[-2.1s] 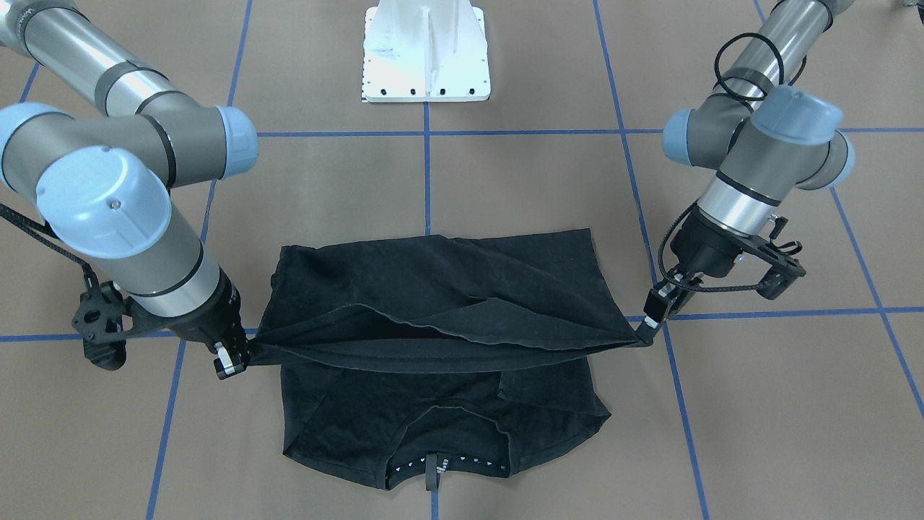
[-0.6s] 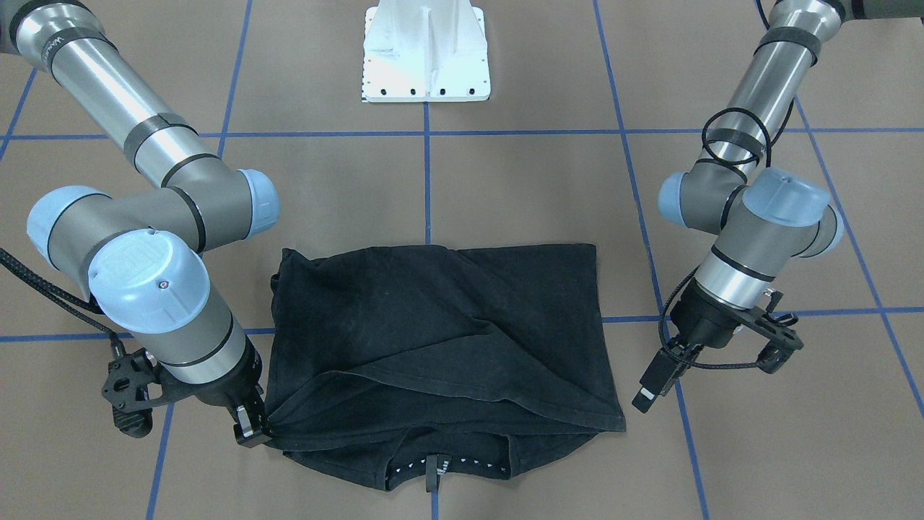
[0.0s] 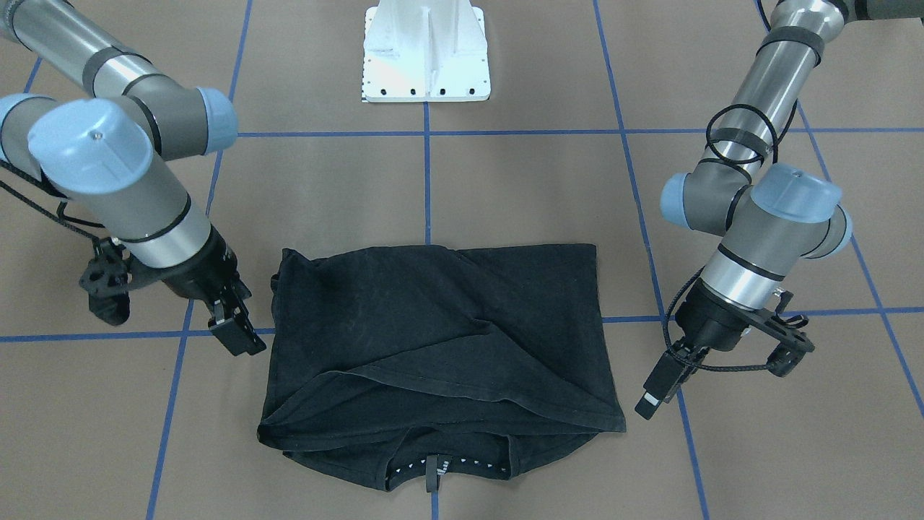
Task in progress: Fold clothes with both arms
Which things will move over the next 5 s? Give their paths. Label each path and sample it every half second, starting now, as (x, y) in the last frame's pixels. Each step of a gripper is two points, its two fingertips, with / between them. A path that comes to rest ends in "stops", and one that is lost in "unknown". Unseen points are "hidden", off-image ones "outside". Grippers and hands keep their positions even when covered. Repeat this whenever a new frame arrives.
black T-shirt: (437, 360) (437, 360) (437, 360) (437, 360) (435, 355) (413, 316) (392, 277) (380, 249) (384, 243) stops
robot's left gripper: (660, 398)/(642, 413) (657, 395)/(639, 408) (656, 395)/(637, 408) (656, 395)/(638, 407) (658, 393)/(640, 405) (660, 392)/(642, 404) (658, 390)/(641, 401) (652, 379)/(634, 391) (615, 323)/(595, 331) (580, 256)/(561, 260) (564, 248)/(547, 254)
robot's right gripper: (260, 353)/(246, 304) (293, 267)/(277, 229) (303, 262)/(284, 226) (301, 266)/(282, 233) (293, 271)/(281, 247) (279, 256)/(278, 255) (253, 149)/(252, 148) (316, 63)/(315, 61) (321, 101)/(299, 73) (297, 243)/(268, 210) (297, 325)/(264, 288)

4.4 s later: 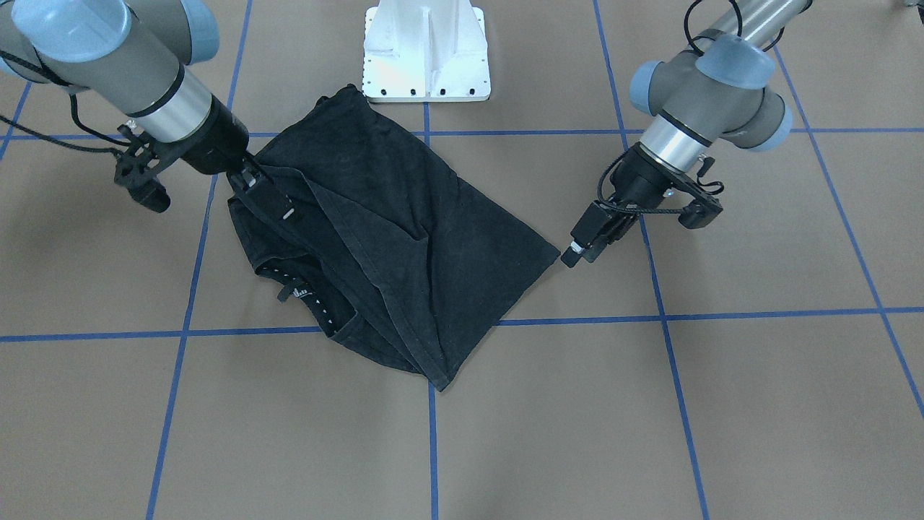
black T-shirt: (384, 243) (384, 243) (384, 243) (384, 243) (384, 243) (385, 243) (411, 267) (423, 292) (434, 317) (440, 331) (440, 331)
robot's left gripper: (585, 261)/(567, 265) (566, 248)/(548, 254) (554, 247)/(539, 254) (555, 248)/(541, 255) (554, 249)/(544, 254) (550, 254)/(550, 254) (573, 307)/(573, 307) (562, 439)/(562, 439) (547, 481)/(542, 482) (610, 437)/(561, 444) (690, 359)/(644, 356)
robot's right gripper: (298, 219)/(270, 187) (297, 320)/(265, 283) (294, 334)/(261, 298) (291, 341)/(258, 303) (287, 343)/(255, 304) (276, 343)/(245, 305) (276, 345)/(245, 306) (276, 345)/(245, 306) (289, 343)/(257, 306) (386, 303)/(347, 276) (441, 239)/(398, 218)

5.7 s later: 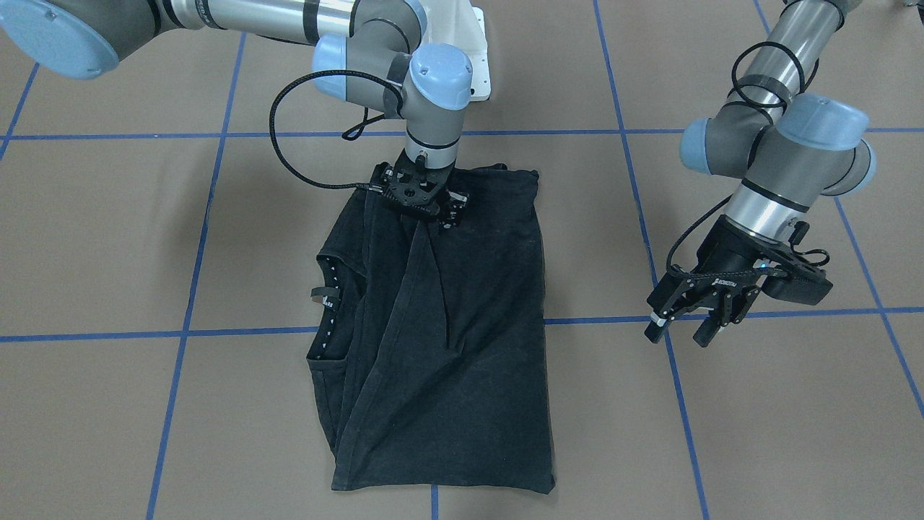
robot's left gripper: (696, 343)/(651, 339) (696, 343)/(651, 338) (695, 343)/(650, 338) (695, 343)/(650, 339) (692, 342)/(649, 339) (691, 339)/(647, 336) (683, 328)/(641, 327) (672, 319)/(631, 318) (653, 302)/(613, 302) stops
robot's right gripper: (440, 233)/(400, 219) (441, 235)/(413, 226) (434, 234)/(410, 226) (422, 228)/(421, 228) (372, 221)/(372, 221) (354, 219)/(350, 217) (378, 215)/(339, 197) (399, 203)/(376, 177) (397, 206)/(384, 181) (392, 212)/(380, 186) (389, 207)/(377, 181)

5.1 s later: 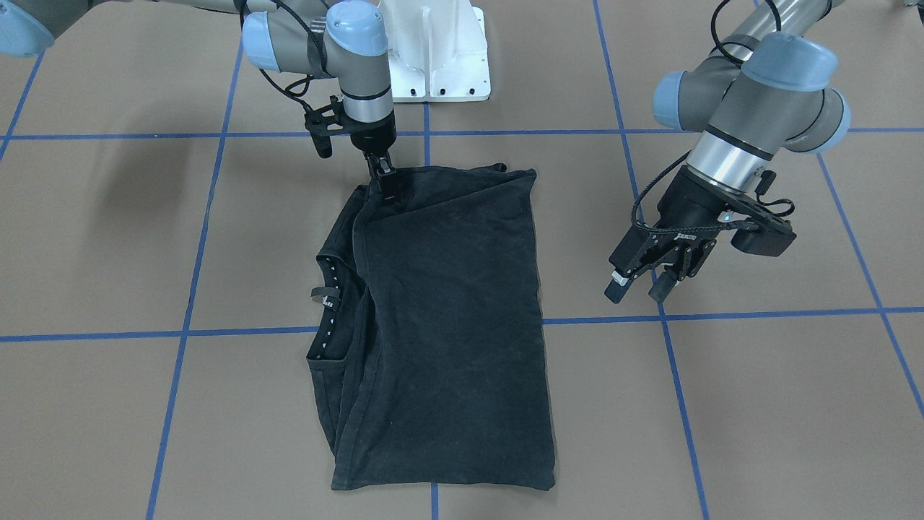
black T-shirt: (440, 331) (440, 331) (440, 331) (440, 331) (439, 328) (434, 321) (430, 314) (428, 311) stops
robot's left gripper: (653, 300)/(613, 299) (653, 299)/(613, 299) (653, 296)/(614, 296) (656, 293)/(617, 293) (656, 293)/(618, 293) (655, 292)/(617, 292) (620, 279)/(587, 281) (555, 212)/(531, 211) (525, 168)/(508, 170) (520, 156)/(502, 160) (513, 154)/(496, 159)
robot's right gripper: (389, 205)/(376, 178) (387, 201)/(375, 175) (385, 201)/(376, 181) (385, 202)/(376, 184) (383, 195)/(381, 191) (385, 188)/(384, 186) (369, 172)/(368, 170) (359, 165)/(358, 163) stops

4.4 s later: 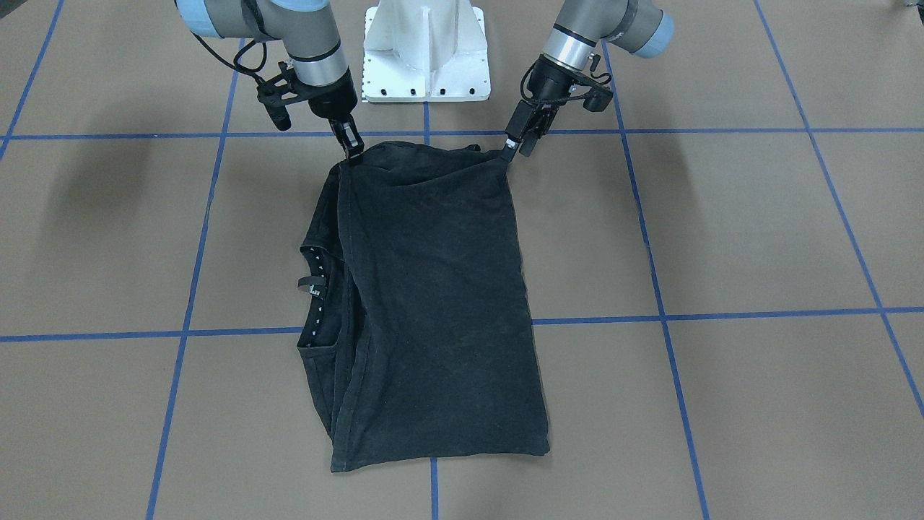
black T-shirt: (424, 309) (424, 309) (424, 309) (425, 306) (427, 295) (428, 294) (429, 301) (430, 308) (433, 322) (433, 332) (432, 335)
robot's left gripper: (521, 157)/(504, 161) (514, 154)/(497, 159) (507, 153)/(492, 157) (501, 157)/(494, 159) (494, 142)/(494, 142) (490, 106)/(490, 106) (487, 118)/(487, 118) (501, 216)/(500, 216) (526, 298)/(525, 298) (539, 375)/(538, 376) (559, 415)/(536, 435)
robot's right gripper: (357, 165)/(356, 163) (357, 165)/(356, 163) (356, 165)/(355, 163) (354, 165)/(353, 164) (355, 163)/(354, 161) (354, 139)/(353, 137) (355, 162)/(354, 160) (365, 239)/(365, 236) (364, 302)/(363, 299) (354, 363)/(353, 358) (333, 438)/(324, 391)

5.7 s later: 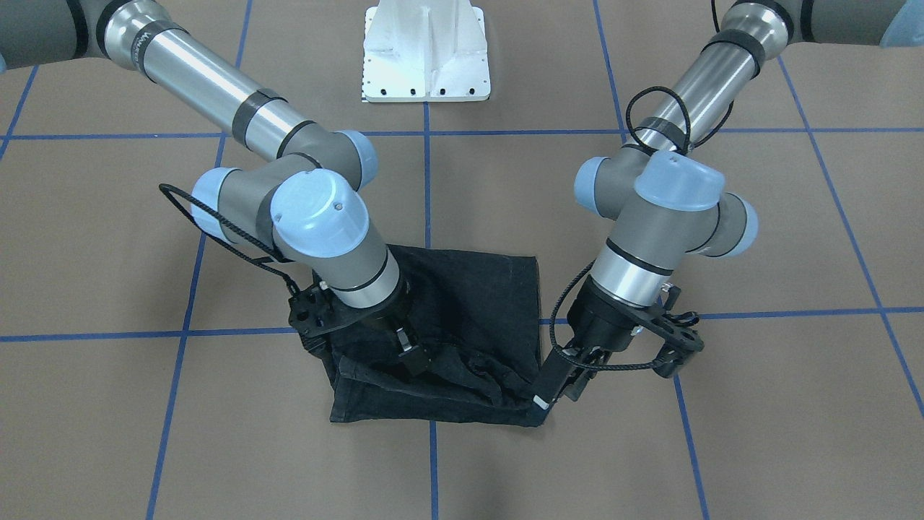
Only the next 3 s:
robot's left gripper: (570, 398)/(537, 418) (644, 374)/(616, 391) (654, 366)/(628, 382) stops
robot's right gripper: (422, 366)/(399, 318) (446, 338)/(417, 299) (440, 350)/(405, 312) (452, 355)/(417, 320) (448, 327)/(445, 324) (437, 336)/(437, 336) (406, 382)/(406, 382)

